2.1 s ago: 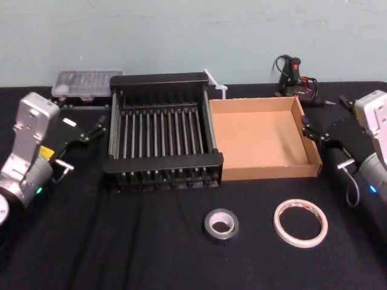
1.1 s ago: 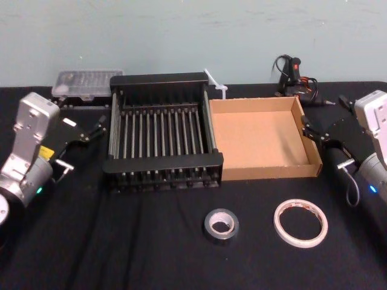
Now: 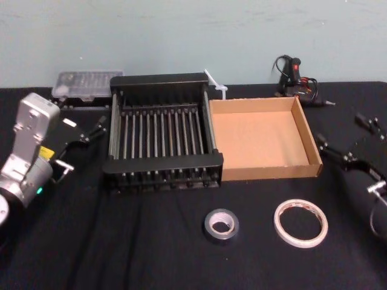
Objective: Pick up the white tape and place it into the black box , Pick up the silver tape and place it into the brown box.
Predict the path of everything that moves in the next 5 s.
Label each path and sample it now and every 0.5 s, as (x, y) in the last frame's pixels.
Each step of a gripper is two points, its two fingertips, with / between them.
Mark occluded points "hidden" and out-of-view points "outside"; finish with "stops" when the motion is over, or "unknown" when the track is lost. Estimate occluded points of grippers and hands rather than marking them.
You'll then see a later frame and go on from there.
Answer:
robot's right gripper: (316, 129)/(352, 111) (310, 169)/(342, 152) (303, 193)/(334, 176) (298, 201)/(327, 184) (295, 205)/(323, 188) (294, 207)/(322, 189) (294, 207)/(322, 189) (296, 205)/(318, 190) (303, 200)/(313, 194) (308, 199)/(311, 197) (304, 197)/(307, 195)

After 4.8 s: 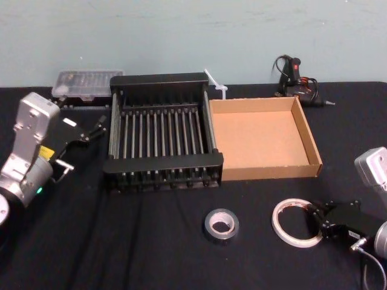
white tape roll: (298, 223) (291, 211) (281, 181) (267, 156) (252, 135) (230, 127) (211, 123) (198, 122) (194, 125) (191, 128) (192, 128)
robot's right gripper: (307, 199)/(310, 197) (301, 186)/(304, 184) (290, 154)/(293, 152) (276, 131)/(279, 129) (260, 112)/(263, 109) (237, 103)/(240, 101) (214, 100)/(217, 97) (201, 96)/(203, 93) (194, 94)/(196, 92) (193, 95)/(197, 91) (187, 100)/(201, 86)

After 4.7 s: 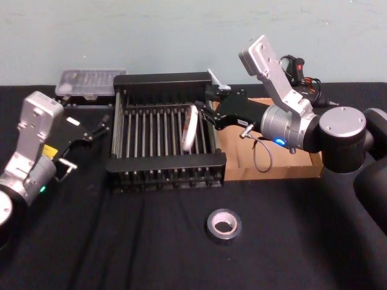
white tape roll: (190, 129) (194, 128) stops
robot's right gripper: (190, 97)/(198, 89) (184, 102)/(204, 84) (183, 104)/(207, 82) (196, 103)/(221, 80) (220, 131)/(245, 106) (229, 166)/(252, 138) (223, 195)/(243, 166) (220, 209)/(239, 180) (215, 214)/(234, 185) (215, 216)/(233, 188) (216, 214)/(231, 190)

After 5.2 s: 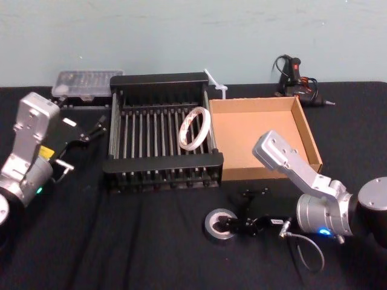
silver tape roll: (222, 227) (226, 224) (231, 218) (235, 212) (248, 189) (261, 162) (275, 135) (278, 130) (277, 130) (277, 141) (275, 146)
robot's right gripper: (218, 211)/(230, 192) (223, 204)/(227, 198) (224, 204)/(227, 199) (230, 194)/(233, 189) (251, 153)/(255, 149) (269, 120)/(274, 118) (278, 112)/(283, 110) (277, 112)/(282, 110) (277, 113)/(282, 110) (269, 115)/(286, 107) (264, 118)/(293, 104)

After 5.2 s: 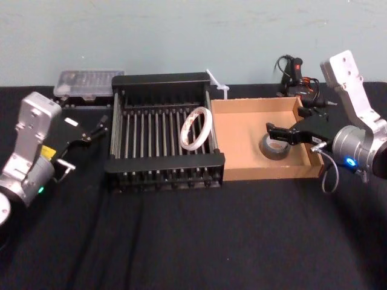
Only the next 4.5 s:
robot's right gripper: (264, 117)/(294, 103) (287, 98)/(323, 84) (295, 111)/(331, 96) stops

